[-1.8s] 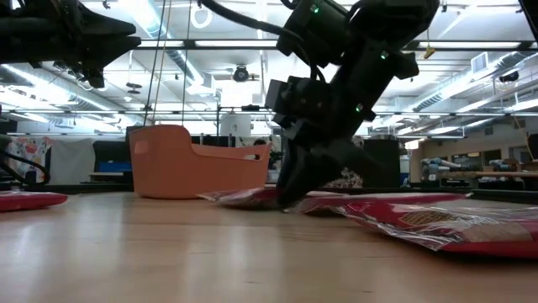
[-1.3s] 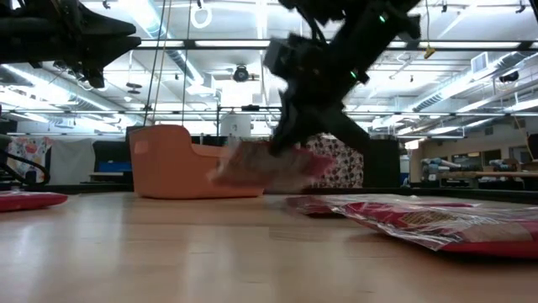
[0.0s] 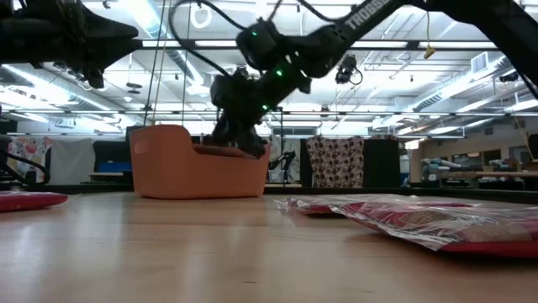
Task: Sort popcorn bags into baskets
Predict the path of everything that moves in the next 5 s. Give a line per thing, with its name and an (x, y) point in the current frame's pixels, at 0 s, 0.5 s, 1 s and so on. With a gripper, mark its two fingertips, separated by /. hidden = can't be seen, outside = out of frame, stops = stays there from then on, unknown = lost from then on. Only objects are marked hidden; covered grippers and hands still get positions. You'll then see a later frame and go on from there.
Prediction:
red wrapped popcorn bag: (20, 200) (20, 200) (20, 200) (20, 200) (47, 200) (159, 200) (183, 200) (187, 199) stops
robot's left gripper: (141, 42)/(139, 32) (141, 41)/(138, 30) (139, 42)/(131, 27) (61, 108)/(56, 91) outside (185, 124)/(184, 113) (209, 86)/(207, 76) (198, 56)/(196, 48) outside outside outside
robot's right gripper: (212, 141)/(211, 134) (164, 88)/(166, 80) (163, 86)/(165, 79) (242, 87)/(240, 84) (267, 84)/(265, 81) (261, 75)/(259, 71) (278, 112)/(273, 107) (271, 104)/(269, 101) (250, 85)/(249, 86) (195, 130)/(197, 128) (192, 173)/(192, 165)

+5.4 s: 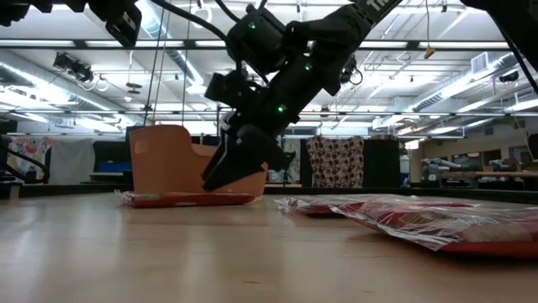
red wrapped popcorn bag: (187, 199) (190, 199) (194, 191) (208, 155) (221, 119) (226, 105) (223, 134) (224, 160) stops
robot's right gripper: (205, 187)/(203, 178) (202, 193)/(198, 182) (220, 201)/(218, 196) (235, 190)/(235, 190) (260, 125)/(260, 125) (240, 84)/(240, 83) (222, 125)/(222, 125) (221, 140)/(221, 136) (260, 121)/(257, 120) (301, 171)/(296, 168) (326, 172)/(315, 167)

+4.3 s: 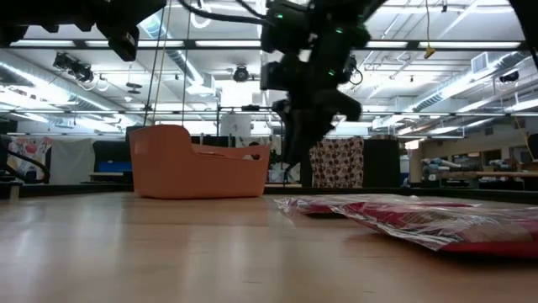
red wrapped popcorn bag: (375, 205) (375, 205) (375, 205) (374, 206) (372, 206) (369, 206) (312, 166) (276, 137) (248, 114) (220, 90) (224, 136)
robot's right gripper: (289, 162)/(284, 160) (322, 174)/(313, 170) (344, 171)/(326, 161) (380, 198)/(359, 183) (389, 220)/(373, 205) (386, 214)/(385, 213) (322, 144)/(322, 144) (274, 88)/(274, 88) (239, 80)/(239, 80) (229, 75)/(229, 75) (209, 133)/(209, 129)

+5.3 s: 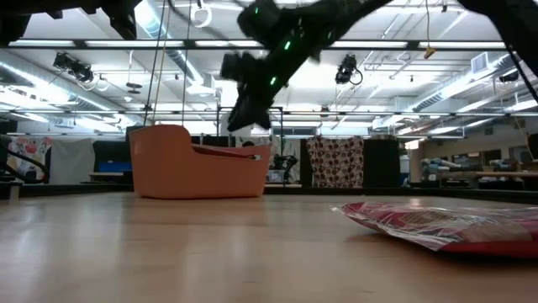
red wrapped popcorn bag: (457, 228) (457, 228) (457, 228) (458, 225) (399, 212) (355, 205) (355, 205) (352, 205) (351, 203) (341, 173) (298, 137)
robot's right gripper: (227, 130)/(228, 122) (309, 131)/(292, 135) (489, 186)/(445, 189) outside/(521, 202) (393, 198)/(380, 190) (389, 165)/(378, 159) (415, 192)/(400, 180) (409, 209)/(383, 186) (398, 220)/(385, 208) (382, 188)/(381, 187) (323, 123)/(322, 121)

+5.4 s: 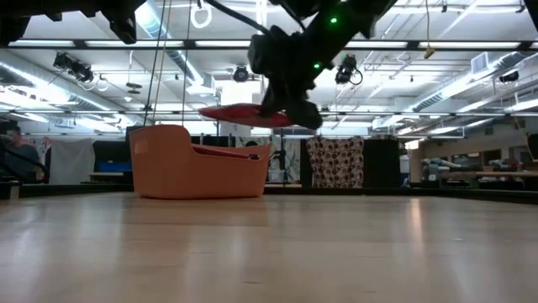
red wrapped popcorn bag: (248, 115) (222, 117) (223, 151) stops
red wrapped popcorn bag: hidden hidden hidden hidden hidden hidden hidden (459, 208) (373, 200) (371, 200) (359, 199)
robot's right gripper: (264, 115)/(263, 113) (236, 116)/(236, 115) (205, 139)/(205, 137) (230, 125)/(229, 117) (351, 105)/(344, 108) outside outside (394, 176)/(388, 170) (364, 152)/(357, 146) (417, 193)/(402, 183) (401, 208)/(385, 195)

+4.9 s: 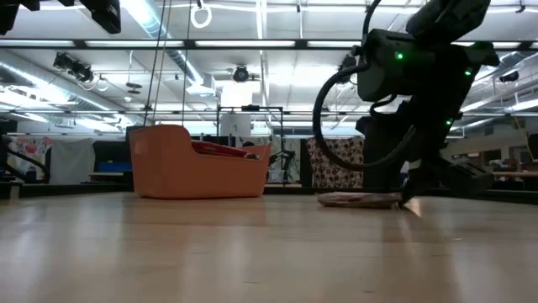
red wrapped popcorn bag: (361, 199) (352, 198) (343, 196) (336, 192) (325, 162) (311, 120) (297, 101) (277, 91) (260, 92) (242, 84) (214, 72)
robot's right gripper: (401, 205)/(386, 193) (383, 209)/(367, 196) (381, 210)/(377, 207) (373, 194)/(372, 194) (348, 146)/(348, 146) (332, 104)/(332, 104) (320, 84)/(320, 84) (299, 76)/(299, 76) (283, 82)/(283, 82) (266, 73)/(266, 73) (239, 66)/(239, 66)

